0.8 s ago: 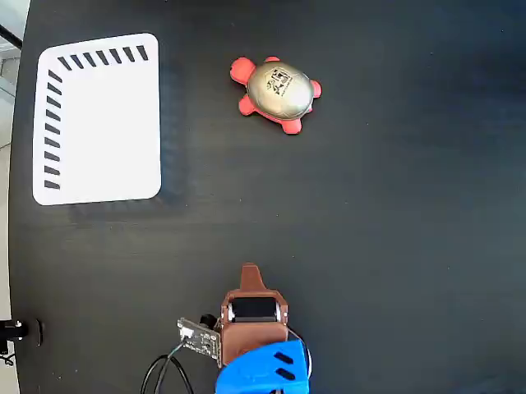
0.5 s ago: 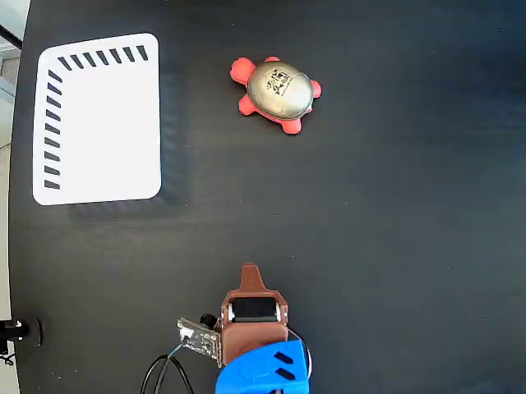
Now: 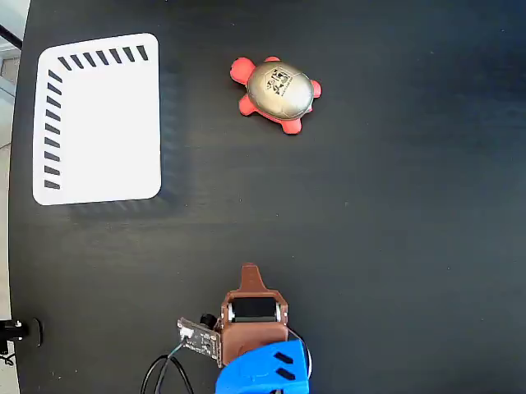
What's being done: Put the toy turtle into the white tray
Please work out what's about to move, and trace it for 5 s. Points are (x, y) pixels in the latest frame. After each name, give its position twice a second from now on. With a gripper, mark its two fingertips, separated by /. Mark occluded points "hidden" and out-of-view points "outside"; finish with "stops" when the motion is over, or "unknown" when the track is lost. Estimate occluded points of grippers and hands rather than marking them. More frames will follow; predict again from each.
red toy turtle with gold shell: (277, 93) (277, 93) (277, 93) (277, 93) (277, 93) (277, 93) (277, 93) (277, 93) (280, 90) (284, 87) (281, 81)
brown robot gripper: (250, 265)/(250, 272) (251, 264)/(251, 271) (255, 224)/(255, 233) (260, 174)/(259, 187) (275, 104)/(265, 148) (293, 55)/(271, 128) (300, 56)/(270, 125) (308, 57)/(270, 122) (304, 61)/(273, 119) (300, 65)/(276, 117) (292, 62)/(274, 111)

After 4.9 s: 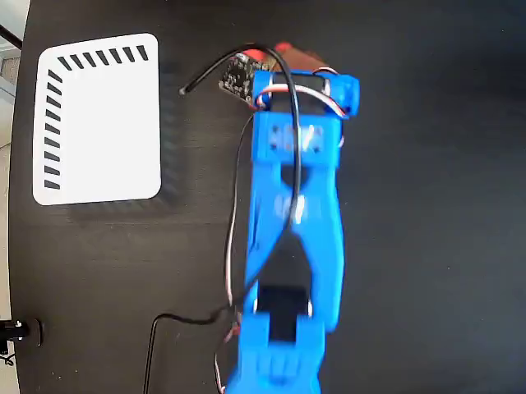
red toy turtle with gold shell: (291, 81) (220, 79) (130, 89) (100, 101) (80, 112) (81, 114) (98, 124) (112, 134) stops
brown robot gripper: (302, 63)/(282, 112) (233, 53)/(224, 107) (137, 59)/(143, 115) (103, 71)/(116, 128) (79, 82)/(96, 139) (79, 82)/(98, 142) (76, 82)/(95, 145) (74, 87)/(92, 147) (94, 106)/(106, 151) (200, 169)/(204, 185) (249, 220)/(249, 229)

